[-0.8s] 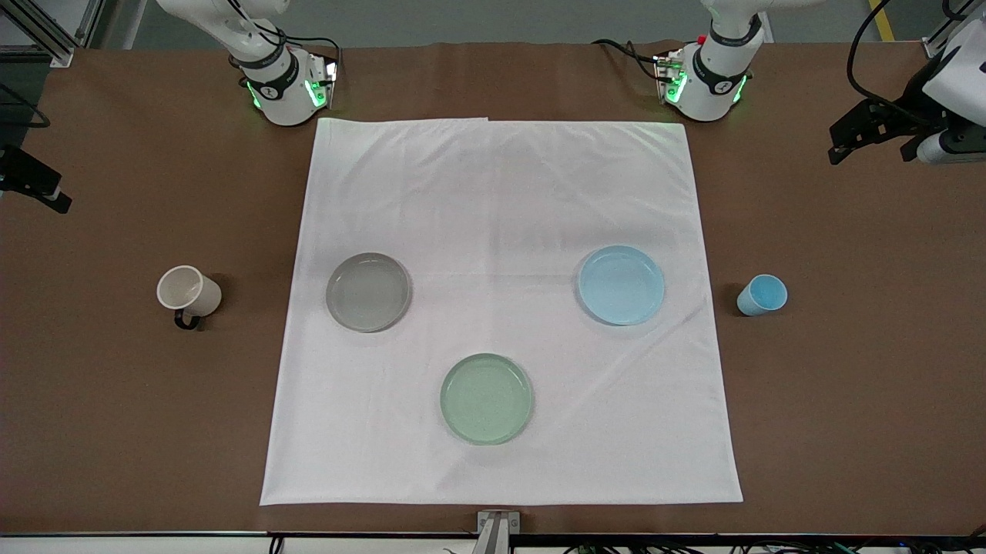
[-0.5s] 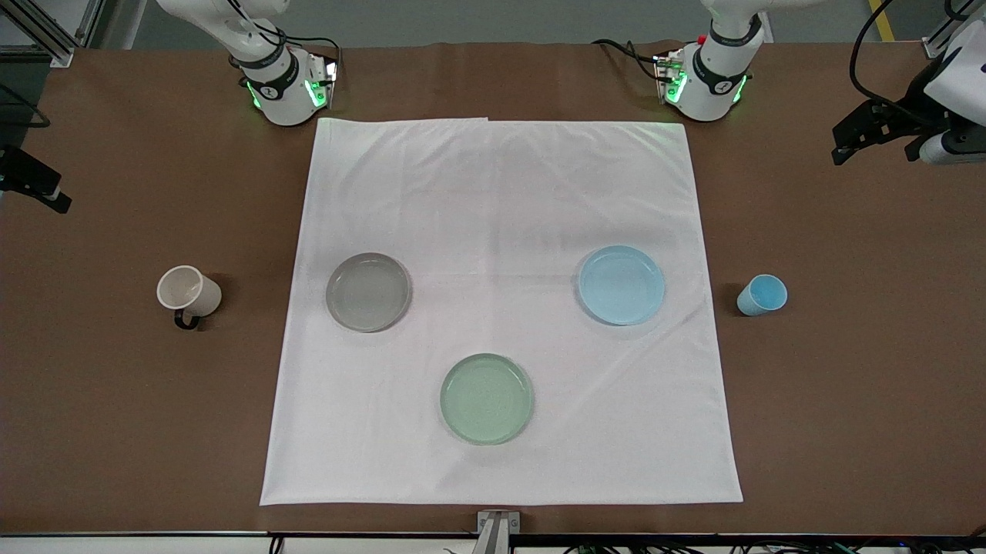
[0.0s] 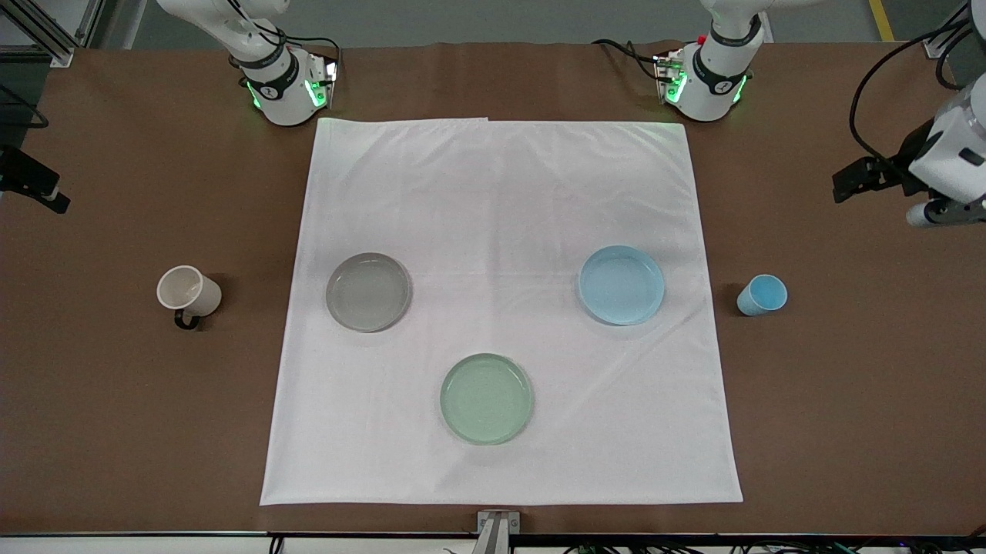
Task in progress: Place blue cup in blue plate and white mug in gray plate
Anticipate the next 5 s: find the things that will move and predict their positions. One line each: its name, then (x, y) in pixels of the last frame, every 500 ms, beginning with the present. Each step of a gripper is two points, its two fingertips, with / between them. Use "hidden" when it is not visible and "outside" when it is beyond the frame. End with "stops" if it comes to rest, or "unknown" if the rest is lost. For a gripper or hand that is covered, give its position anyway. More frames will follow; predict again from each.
blue cup: (761, 294) (761, 294) (761, 294) (761, 294) (716, 281) (650, 267) (624, 270) stops
white mug with black handle: (188, 294) (188, 294) (188, 294) (188, 294) (188, 294) (188, 294) (188, 294) (188, 294) (188, 294) (206, 289) (273, 280)
robot's left gripper: (837, 198)/(900, 192) (801, 263)/(850, 257) (772, 288)/(808, 283) (769, 288)/(784, 285) (740, 280)/(742, 280) (659, 262)/(661, 262) (633, 274)/(646, 272) (695, 303)/(740, 291) (804, 270)/(860, 256) (853, 214)/(921, 207) (853, 181)/(921, 173)
robot's right gripper: outside/(64, 208) (38, 247)/(99, 251) (110, 330)/(158, 328) (149, 334)/(192, 332) (156, 325)/(195, 323) (170, 323)/(193, 321) (174, 322)/(190, 321) (175, 321)/(187, 320) (178, 322)/(186, 321) (182, 321)/(191, 320) (274, 311)/(283, 311)

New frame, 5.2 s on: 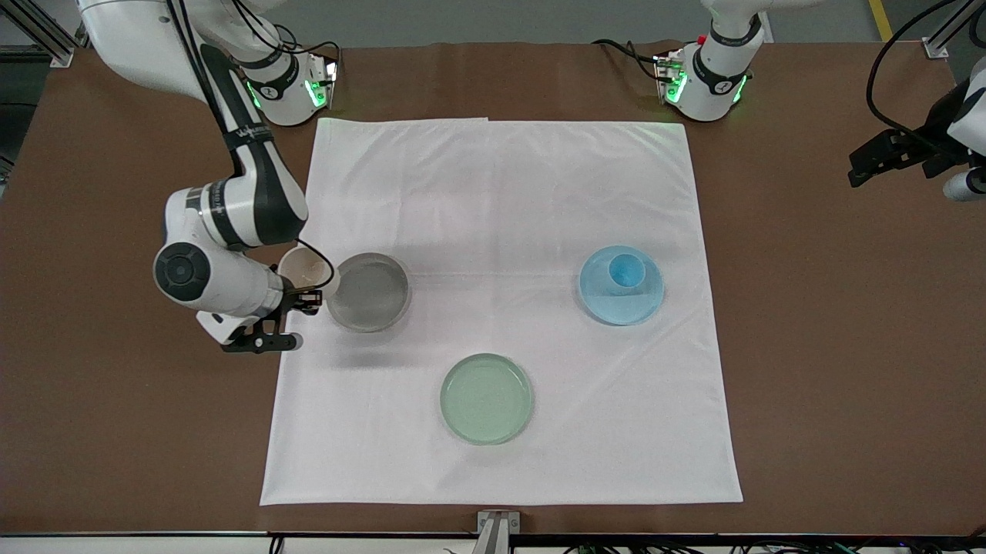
white mug with black handle: (307, 275) (354, 280) (356, 283) stops
robot's left gripper: (853, 181)/(921, 173) (851, 184)/(919, 176) (837, 185)/(902, 179) (836, 184)/(901, 178) (831, 183)/(897, 178) (831, 183)/(896, 178) (831, 183)/(896, 178) (830, 183)/(895, 178) (820, 183)/(886, 180) stops
robot's right gripper: (303, 305)/(312, 305) (345, 309)/(354, 309) (348, 315)/(357, 315) (352, 315)/(360, 314) (348, 315)/(364, 314) (301, 278)/(346, 278) (181, 207)/(231, 212) (122, 201)/(172, 206) (62, 211)/(117, 216) (23, 215)/(84, 220) (10, 215)/(73, 220)

